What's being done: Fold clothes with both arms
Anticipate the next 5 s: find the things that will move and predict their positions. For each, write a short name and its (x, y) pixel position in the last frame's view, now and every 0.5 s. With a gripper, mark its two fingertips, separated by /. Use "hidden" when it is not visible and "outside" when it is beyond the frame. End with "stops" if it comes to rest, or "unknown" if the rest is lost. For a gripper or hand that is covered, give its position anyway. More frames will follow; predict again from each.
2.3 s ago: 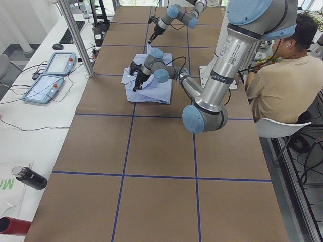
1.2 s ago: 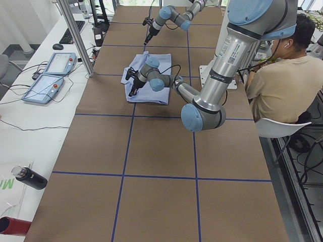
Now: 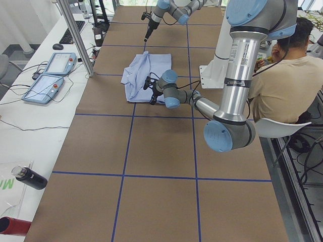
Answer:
light blue shirt: (148, 79) (148, 79) (148, 79) (148, 80) (147, 82) (141, 85) (135, 88) stops
robot's left gripper: (150, 103)/(153, 92) (159, 103)/(161, 94) (162, 103)/(164, 96) (164, 104)/(164, 103) (158, 107)/(158, 107) (123, 113)/(123, 113) (101, 104)/(101, 104) (102, 100)/(106, 95) (109, 101)/(115, 92) stops
robot's right gripper: (145, 42)/(148, 37) (145, 42)/(148, 37) (145, 42)/(148, 37) (145, 42)/(148, 37) (145, 42)/(148, 37) (146, 43)/(149, 38) (148, 45)/(151, 40) (152, 52)/(156, 48) (159, 63)/(164, 59) (160, 69)/(165, 67) (161, 70)/(164, 68)

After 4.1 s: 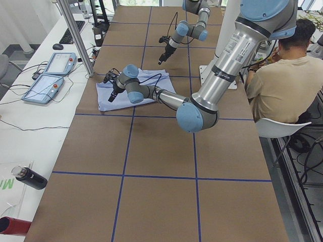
light blue shirt: (133, 90) (133, 90) (133, 90) (133, 90) (133, 90) (133, 90) (139, 87) (147, 83) (153, 81) stops
robot's left gripper: (110, 101)/(115, 92) (111, 101)/(116, 91) (111, 101)/(116, 91) (111, 101)/(116, 91) (111, 101)/(116, 91) (111, 101)/(116, 91) (111, 100)/(116, 90) (112, 100)/(117, 90) (113, 99)/(118, 89) (114, 98)/(119, 88) (130, 96)/(136, 85)
robot's right gripper: (159, 65)/(164, 62) (161, 69)/(164, 68) (161, 70)/(164, 68) (162, 71)/(164, 69) (162, 71)/(164, 70) (163, 70)/(163, 70) (167, 62)/(167, 62) (178, 61)/(179, 61) (180, 61)/(182, 59) (168, 54)/(170, 49) (161, 51)/(162, 45)

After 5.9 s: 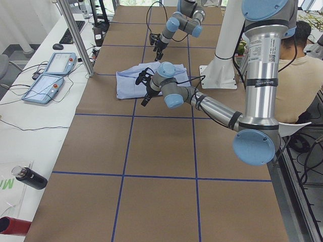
robot's right gripper: (156, 61)/(154, 52) (152, 73)/(150, 63) (156, 79)/(153, 69) (159, 78)/(155, 68) (161, 79)/(157, 69) (161, 78)/(157, 67) (160, 74)/(156, 64) (154, 63)/(151, 53) (152, 50)/(147, 40) (151, 63)/(147, 52) (156, 73)/(153, 63)

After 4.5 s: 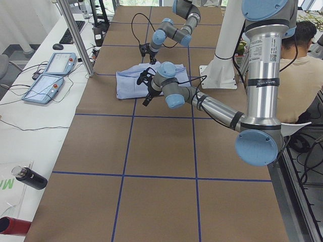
robot's left gripper: (144, 104)/(151, 94) (144, 104)/(151, 94) (145, 104)/(151, 94) (145, 104)/(151, 94) (145, 104)/(151, 94) (144, 104)/(151, 93) (144, 104)/(151, 93) (144, 104)/(151, 93) (144, 104)/(151, 93) (144, 102)/(151, 91) (151, 92)/(155, 80)
robot's right gripper: (151, 63)/(148, 53) (157, 73)/(153, 64) (159, 75)/(156, 65) (160, 76)/(157, 67) (160, 77)/(158, 68) (159, 74)/(159, 72) (158, 73)/(158, 73) (155, 65)/(155, 65) (157, 59)/(157, 59) (153, 61)/(152, 54) (157, 49)/(155, 42)

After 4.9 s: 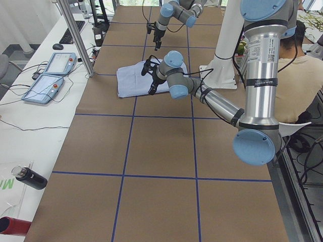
robot's left gripper: (149, 93)/(154, 81) (161, 89)/(162, 76) (174, 89)/(171, 76) (182, 87)/(178, 77) (187, 89)/(183, 81) (189, 89)/(186, 83) (191, 88)/(188, 83) (190, 87)/(188, 83) (189, 87)/(188, 84) stops
robot's right gripper: (156, 51)/(154, 43) (161, 46)/(161, 41) (162, 47)/(163, 43) (163, 49)/(164, 45) (163, 49)/(165, 45) (163, 49)/(165, 45) (164, 49)/(165, 45) (164, 50)/(165, 46) (165, 50)/(166, 46) (169, 55)/(171, 51) (176, 61)/(179, 58)

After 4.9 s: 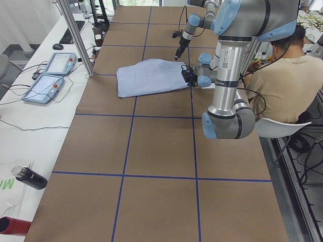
robot's right gripper: (175, 60)/(178, 58) (181, 64)/(184, 62) (180, 67)/(184, 65) (181, 68)/(184, 65) (181, 68)/(185, 66) (181, 69)/(184, 67) (181, 69)/(184, 67) (181, 69)/(184, 67) (182, 69)/(183, 68) (181, 68)/(181, 67) (179, 66)/(182, 63)

